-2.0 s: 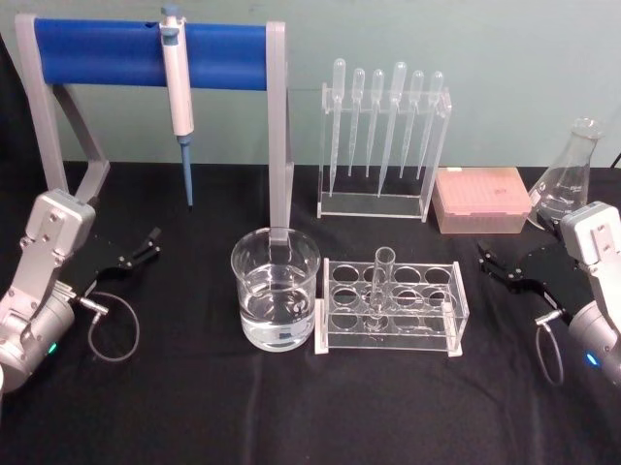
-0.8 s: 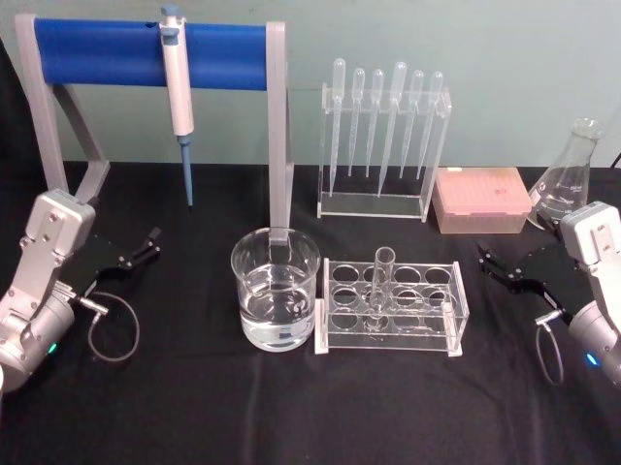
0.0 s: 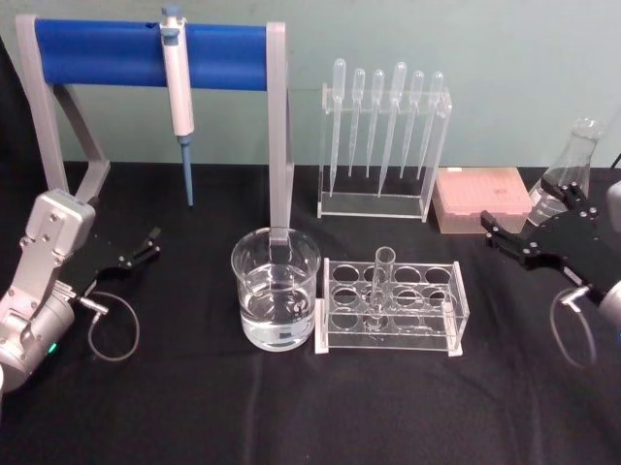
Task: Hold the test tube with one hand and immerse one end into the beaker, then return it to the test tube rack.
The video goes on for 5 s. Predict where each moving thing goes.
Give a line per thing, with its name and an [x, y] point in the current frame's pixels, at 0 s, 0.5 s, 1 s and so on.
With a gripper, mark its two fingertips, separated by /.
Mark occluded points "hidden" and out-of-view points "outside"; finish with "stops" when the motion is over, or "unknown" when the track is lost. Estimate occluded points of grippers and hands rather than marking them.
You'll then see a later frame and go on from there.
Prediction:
glass test tube: [379, 289] [379, 289] [379, 289] [379, 289] [379, 289] [379, 289] [379, 289] [379, 289] [385, 283] [387, 275] [389, 251]
robot's right gripper: [486, 221]/[542, 186] [487, 301]/[522, 244] [454, 340]/[476, 274] [400, 343]/[421, 277] [373, 318]/[396, 256] [364, 308]/[388, 249] [363, 303]/[387, 245] [366, 293]/[381, 256] [374, 282]/[379, 268] [376, 273]/[382, 260] [383, 248]/[389, 235]

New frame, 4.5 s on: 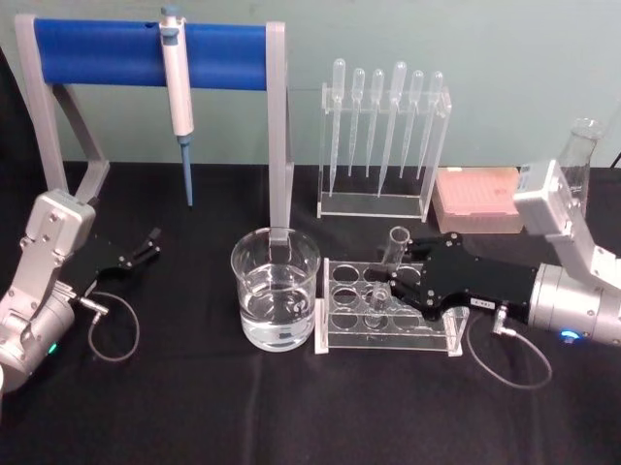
glass test tube: [387, 275] [389, 251] [392, 228] [392, 219] [392, 214] [392, 211] [392, 211] [392, 211] [387, 202] [381, 190] [367, 180]
robot's right gripper: [376, 273]/[382, 260] [383, 248]/[389, 235] [382, 223]/[389, 210] [381, 204]/[387, 190] [381, 204]/[388, 191] [382, 204]/[388, 191] [382, 204]/[388, 191] [382, 204]/[388, 191] [382, 204]/[388, 191] [382, 202]/[388, 189] [357, 169]/[364, 155]

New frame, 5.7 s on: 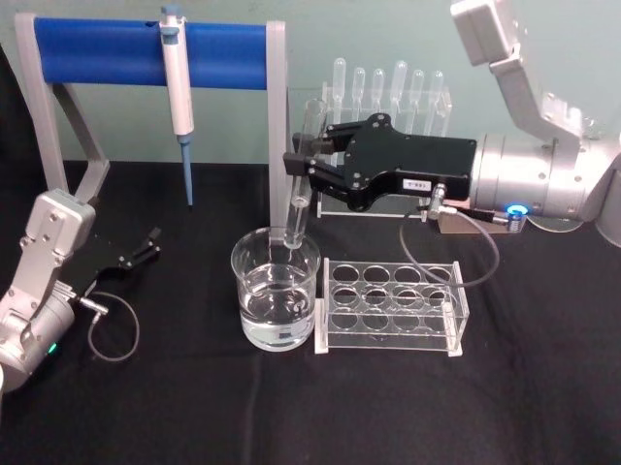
glass test tube: [305, 174] [286, 202] [289, 235] [292, 259] [293, 267] [291, 265] stops
robot's right gripper: [293, 166]/[299, 152] [274, 196]/[280, 182] [277, 236]/[283, 222] [281, 253]/[287, 240] [283, 264]/[288, 251] [279, 258]/[284, 245] stops

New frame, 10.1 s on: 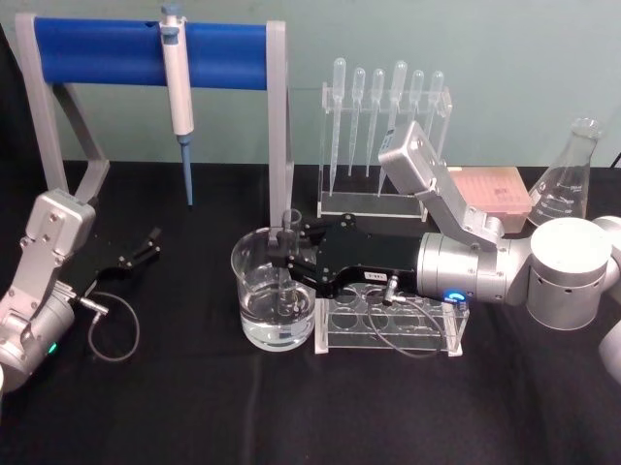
glass test tube: [288, 263] [288, 263] [288, 263] [288, 263] [288, 263] [293, 244] [302, 212] [311, 181] [351, 194] [400, 218] [410, 236]
robot's right gripper: [277, 260]/[283, 247] [277, 260]/[283, 247] [277, 260]/[283, 247] [277, 260]/[283, 247] [277, 260]/[283, 247] [275, 258]/[281, 245] [271, 228]/[277, 215] [291, 181]/[297, 167] [356, 164]/[363, 150] [407, 212]/[413, 199] [399, 232]/[405, 218]

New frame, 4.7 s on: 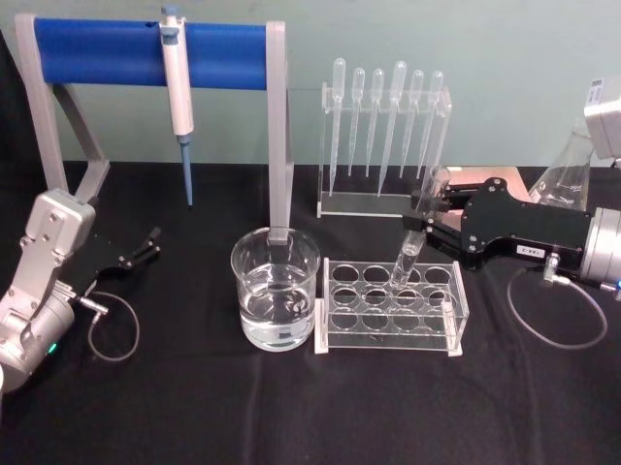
glass test tube: [419, 228] [405, 241] [397, 246] [392, 255] [385, 272] [382, 278] [390, 283] stops
robot's right gripper: [409, 221]/[415, 208] [391, 238]/[397, 224] [387, 240]/[393, 226] [381, 248]/[387, 234] [376, 265]/[382, 252] [372, 274]/[378, 262] [369, 279]/[379, 260] [367, 264]/[392, 218] [397, 212]/[439, 162] [467, 202]/[527, 177] [470, 228]/[532, 205]

